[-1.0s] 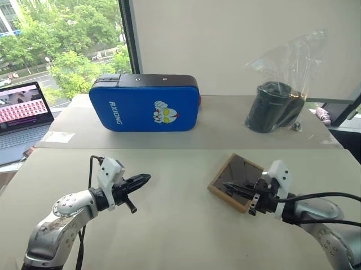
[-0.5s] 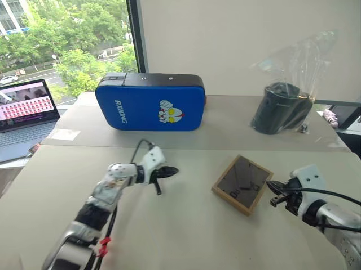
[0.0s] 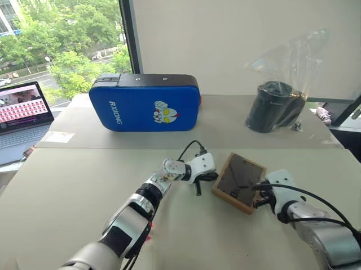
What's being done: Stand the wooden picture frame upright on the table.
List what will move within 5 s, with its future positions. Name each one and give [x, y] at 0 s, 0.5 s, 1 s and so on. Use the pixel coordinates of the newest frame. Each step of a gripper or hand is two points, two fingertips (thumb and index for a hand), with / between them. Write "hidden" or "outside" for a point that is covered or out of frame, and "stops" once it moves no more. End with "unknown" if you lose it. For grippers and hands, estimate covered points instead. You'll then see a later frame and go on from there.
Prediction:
wooden picture frame: [239, 183] [187, 183] [171, 196] [170, 192] [168, 192] [169, 193] [171, 193] [174, 192] [174, 193] [174, 194] [179, 196]
left gripper: [218, 175]/[218, 177] [177, 183]/[177, 186] [142, 208]/[143, 210] [148, 199]/[148, 201] [124, 190]/[124, 199] [142, 190]/[140, 202] [160, 190]/[156, 205] [163, 194]/[160, 202] [162, 195]/[160, 204] [162, 195]/[160, 205] [166, 196]/[163, 206]
right gripper: [253, 186]/[253, 188] [205, 190]/[206, 192] [195, 199]/[196, 201] [192, 203]/[192, 205] [195, 200]/[196, 202] [193, 197]/[194, 200] [192, 195]/[192, 197] [209, 189]/[210, 191] [162, 179]/[171, 164] [159, 199]/[168, 181] [175, 191]/[183, 178]
human hand on the left: outside outside [7, 160]/[19, 163] [7, 150]/[11, 154] outside outside outside outside outside outside outside

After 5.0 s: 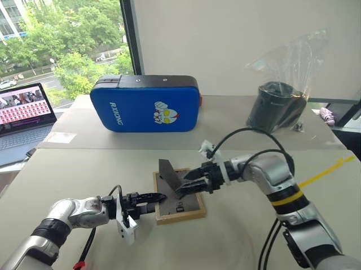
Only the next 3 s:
wooden picture frame: [179, 196] [178, 194] [177, 192] [180, 180] [195, 149] [193, 161] [194, 161]
left gripper: [166, 196]/[163, 206] [166, 195]/[162, 205] [165, 191]/[161, 204] [158, 184]/[158, 204] [135, 178]/[148, 199] [137, 178]/[151, 197] [127, 178]/[145, 195]
right gripper: [175, 191]/[183, 178] [189, 191]/[196, 205] [187, 188]/[194, 210] [188, 180]/[193, 188] [203, 153]/[207, 146] [207, 168]/[212, 161] [231, 187]/[241, 176]

